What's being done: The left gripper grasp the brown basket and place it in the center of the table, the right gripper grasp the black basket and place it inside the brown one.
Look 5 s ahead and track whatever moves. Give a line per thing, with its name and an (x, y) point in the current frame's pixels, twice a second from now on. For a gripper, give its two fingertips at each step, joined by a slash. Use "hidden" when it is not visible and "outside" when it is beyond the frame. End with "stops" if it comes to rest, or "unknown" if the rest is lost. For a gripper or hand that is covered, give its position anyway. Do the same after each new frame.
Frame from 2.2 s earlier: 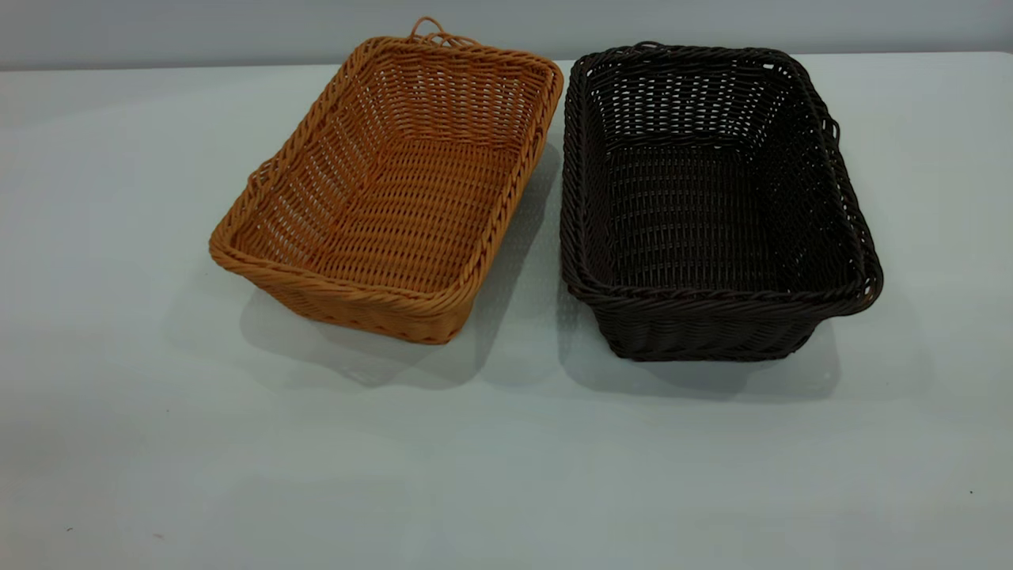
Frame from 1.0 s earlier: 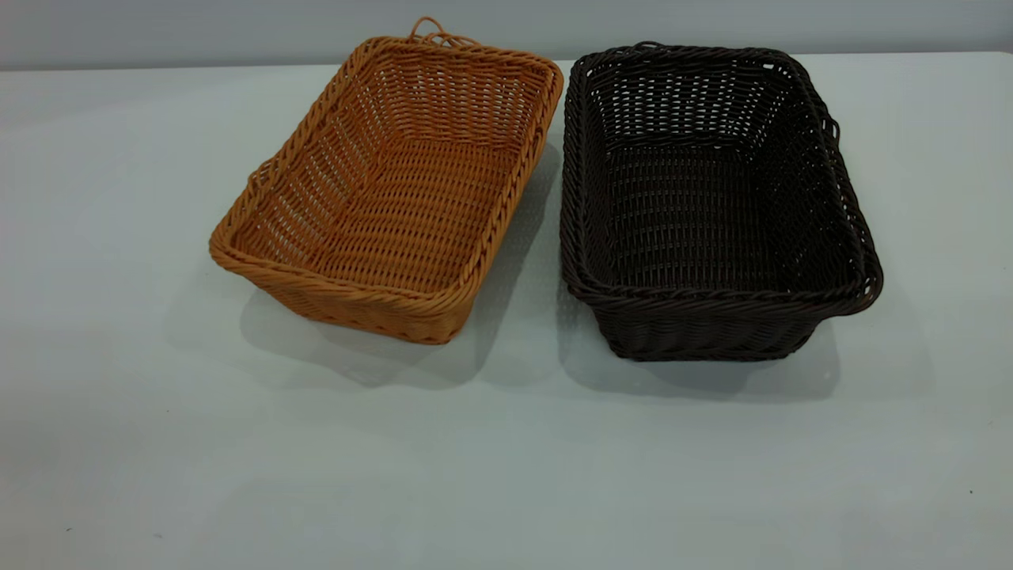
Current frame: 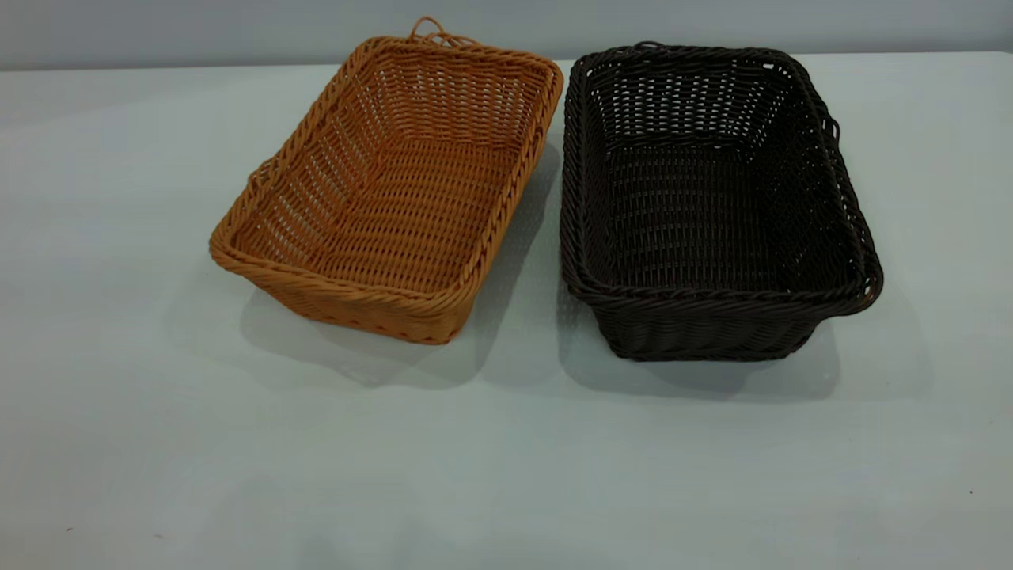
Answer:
brown wicker basket: (393, 190) (393, 190) (393, 190) (393, 186) (393, 153) (383, 109) (370, 76) (357, 86) (395, 144) (491, 240) (506, 265)
black wicker basket: (712, 201) (712, 201) (712, 201) (712, 201) (712, 201) (712, 201) (708, 196) (762, 135) (864, 48) (894, 24) (883, 21)
robot's left gripper: outside outside (165, 76)/(221, 81) (287, 160)/(332, 168) (334, 164)/(342, 166) (306, 26)/(314, 28) (305, 2)/(313, 5) (300, 3)/(308, 6) (332, 65)/(337, 70) (511, 169)/(510, 176) (530, 164)/(525, 199)
robot's right gripper: outside outside outside outside (883, 143)/(961, 225) (645, 245)/(702, 334) (669, 302)/(720, 370) (792, 275)/(798, 284) outside outside outside

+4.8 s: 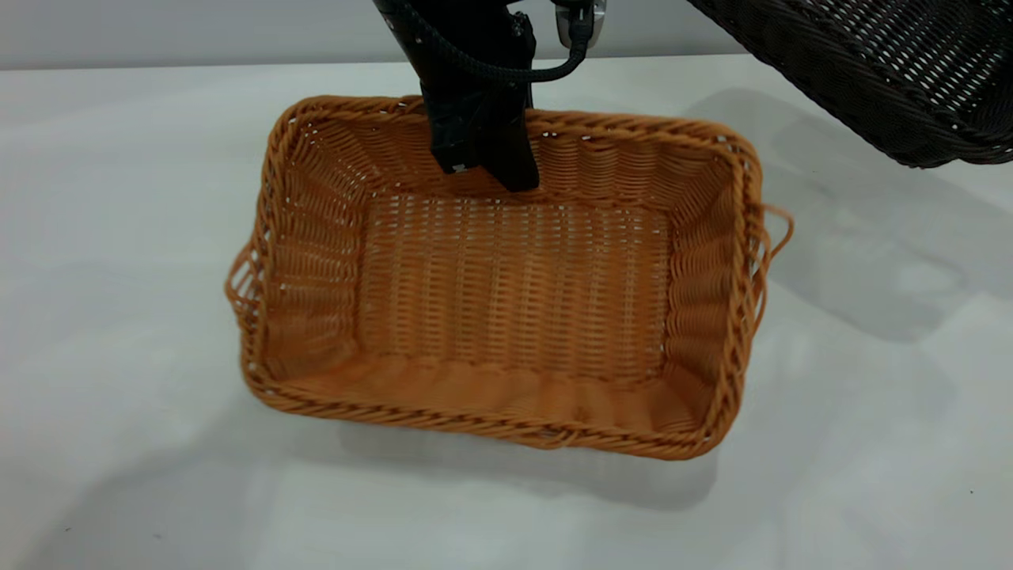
brown wicker basket: (503, 275) (511, 249) (519, 230) (520, 225) (528, 229) (544, 235) (560, 242) stops
black wicker basket: (886, 22) (865, 22) (748, 45) (597, 101) (533, 139) (548, 155) (562, 172) stops
robot's left gripper: (527, 175)/(524, 193) (528, 129)/(536, 178) outside/(378, 11) outside/(203, 3) outside/(203, 6) outside/(204, 5) outside/(204, 6) outside/(204, 6) outside outside outside
robot's right gripper: outside outside (993, 24)/(1000, 33) (757, 104)/(765, 109) (689, 163)/(697, 169) (688, 209)/(695, 214) (742, 207)/(751, 209) (733, 201)/(748, 204) (700, 113)/(764, 132) outside outside

